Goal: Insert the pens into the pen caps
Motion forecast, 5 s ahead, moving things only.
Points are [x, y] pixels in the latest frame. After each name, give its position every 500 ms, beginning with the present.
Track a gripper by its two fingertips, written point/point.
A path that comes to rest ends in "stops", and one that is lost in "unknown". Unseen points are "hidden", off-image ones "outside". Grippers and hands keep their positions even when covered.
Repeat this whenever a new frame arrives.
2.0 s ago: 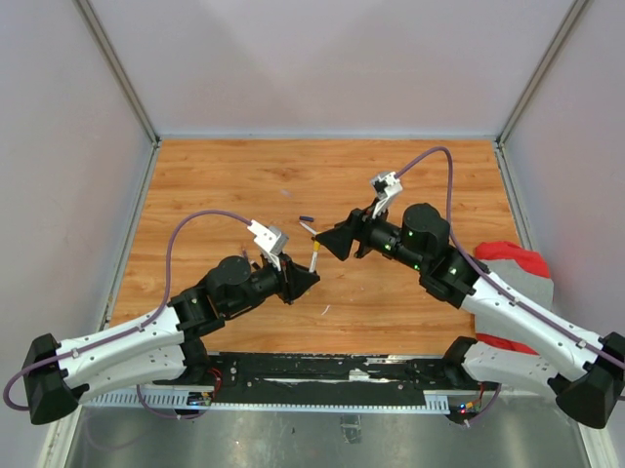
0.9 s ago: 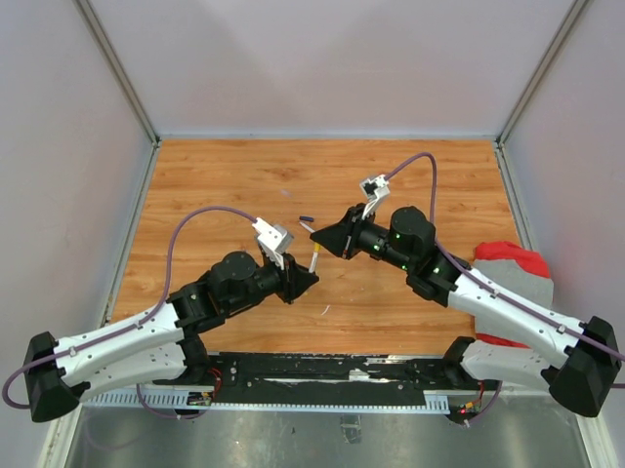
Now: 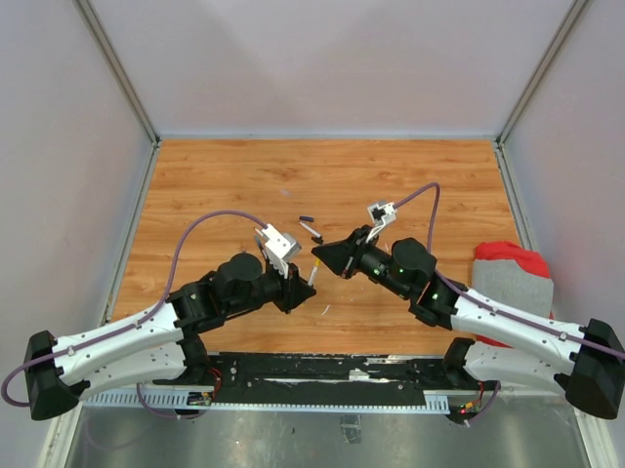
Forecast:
white pen with yellow end: [311, 278] [311, 288] [318, 285] [320, 269] [315, 267] [314, 267] [323, 264] [345, 258] [389, 247] [402, 247] [402, 240]
yellow pen cap: [317, 258] [318, 266] [324, 263] [323, 245] [316, 243] [315, 243] [322, 240] [342, 234] [388, 222] hidden hidden
robot's left gripper: [313, 285]/[315, 287] [314, 293]/[316, 294] [321, 290]/[323, 292] [326, 276]/[328, 278] [321, 273]/[323, 275] [321, 274]/[323, 275] [320, 276]/[323, 278] [310, 256]/[327, 266] [266, 236]/[290, 240] [247, 237]/[273, 242] [243, 240]/[270, 246]
robot's right gripper: [312, 252]/[315, 251] [314, 261]/[316, 260] [320, 256]/[322, 254] [318, 246]/[331, 238] [323, 261]/[335, 254] [313, 265]/[320, 261] [312, 265]/[313, 265] [343, 252]/[344, 252] [388, 245]/[389, 245] [403, 242]/[404, 242] [400, 237]/[401, 237]

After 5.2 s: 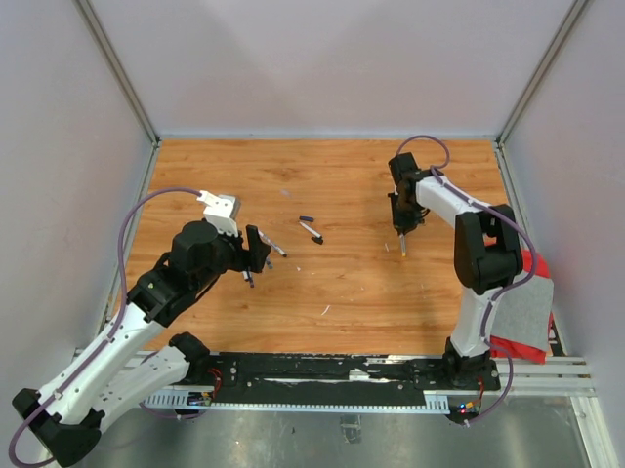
robot's left gripper: [243, 240]/[269, 246] [243, 240]/[269, 246] [243, 240]/[269, 246] [243, 240]/[270, 246] [243, 242]/[270, 247] [218, 233]/[245, 237] [211, 236]/[239, 238] stops
robot's right gripper: [402, 233]/[403, 233] [398, 230]/[401, 230] [392, 231]/[404, 231] [399, 211]/[416, 210] [374, 229]/[391, 226] [304, 235]/[319, 228] [270, 244]/[282, 234] [276, 247]/[286, 238] [278, 249]/[285, 243] [279, 252]/[281, 249] [291, 260]/[293, 259]

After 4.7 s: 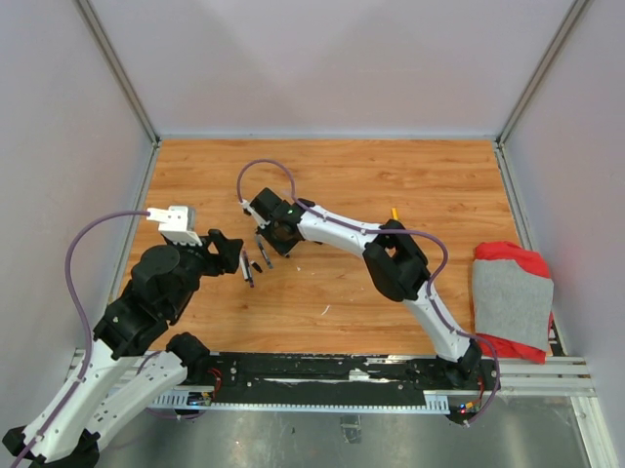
white pen with dark tip: [272, 243] [284, 250] [285, 247] [281, 241] [275, 237] [272, 238] [270, 239] [269, 239] [265, 236] [263, 235] [256, 232]
robot's left gripper: [213, 237]/[241, 239] [214, 238]/[248, 239] [240, 234]/[267, 237] [265, 244]/[285, 247] [271, 244]/[284, 245] [276, 241]/[281, 241] [278, 241]/[278, 241] [278, 242]/[278, 242] [274, 241]/[281, 242] [275, 243]/[276, 243] [264, 240]/[266, 240]
robot's right gripper: [281, 253]/[283, 251] [294, 259]/[296, 258] [293, 262]/[295, 262] [286, 259]/[287, 258] [280, 256]/[281, 255] [276, 258]/[277, 257] [272, 261]/[277, 257] [272, 264]/[274, 262] [266, 261]/[267, 260] [265, 263]/[269, 259] [286, 269]/[297, 261]

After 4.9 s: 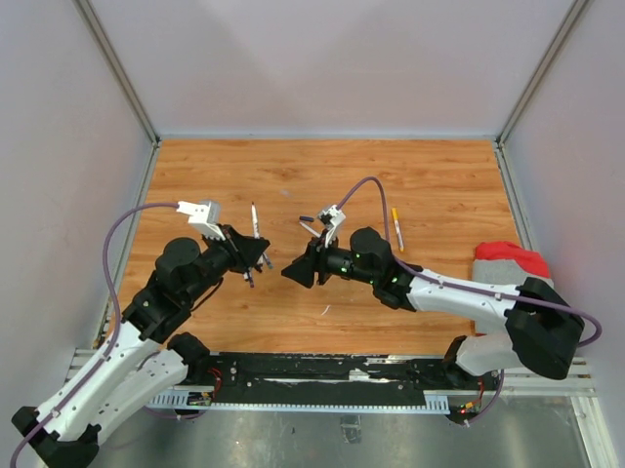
white pen with dark tip: [257, 232] [249, 232] [241, 233] [235, 234] [232, 235] stops
robot's left gripper: [266, 240]/[268, 241] [254, 240]/[256, 240] [246, 240]/[249, 240] [240, 240]/[242, 240] [237, 239]/[239, 240] stops
robot's right gripper: [282, 271]/[291, 263] [306, 252]/[319, 244] [314, 230]/[324, 223] [305, 216]/[320, 209] [294, 200]/[323, 201] [294, 210]/[321, 211] [298, 214]/[322, 215] [299, 217]/[319, 217] [301, 216]/[313, 217] [306, 218]/[318, 218] [329, 226]/[341, 223]

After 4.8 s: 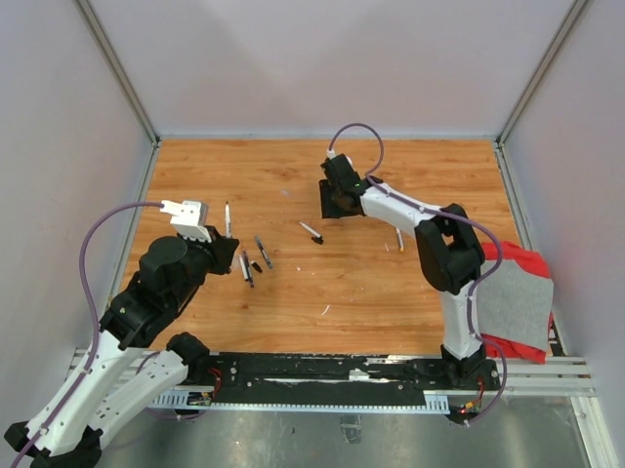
robot's right gripper: [324, 215]/[337, 214] [341, 257]/[351, 249] [344, 286]/[352, 273] [341, 288]/[353, 266] [336, 250]/[364, 229] [350, 245]/[383, 232] [358, 244]/[392, 235] [358, 254]/[394, 258] [349, 268]/[378, 280] [351, 275]/[369, 285] [351, 283]/[366, 290]

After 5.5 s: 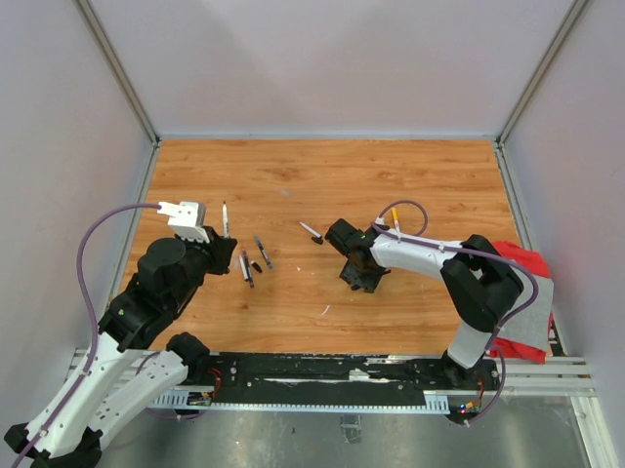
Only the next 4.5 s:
white pen with dark tip: [227, 235] [227, 235] [235, 236] [245, 236] [275, 245] [305, 254] [317, 258] stops
dark blue pen cap: [358, 286] [357, 286] [358, 287] hidden [346, 245] [352, 227] [343, 217] [334, 217] [330, 220] [328, 222]
robot's left gripper: [232, 238]/[235, 239] [233, 238]/[235, 239] [238, 240]/[240, 240] [248, 240]/[250, 240] [277, 246]/[279, 247] [314, 265]/[316, 266] [324, 266]/[325, 267] stops
robot's right gripper: [352, 282]/[366, 289] [356, 284]/[360, 286] [357, 284]/[360, 285] [351, 272]/[354, 271] [347, 252]/[349, 251] [350, 224]/[353, 224] [341, 216]/[343, 216] [332, 215]/[334, 215] [329, 219]/[330, 219] [327, 223]/[328, 222]

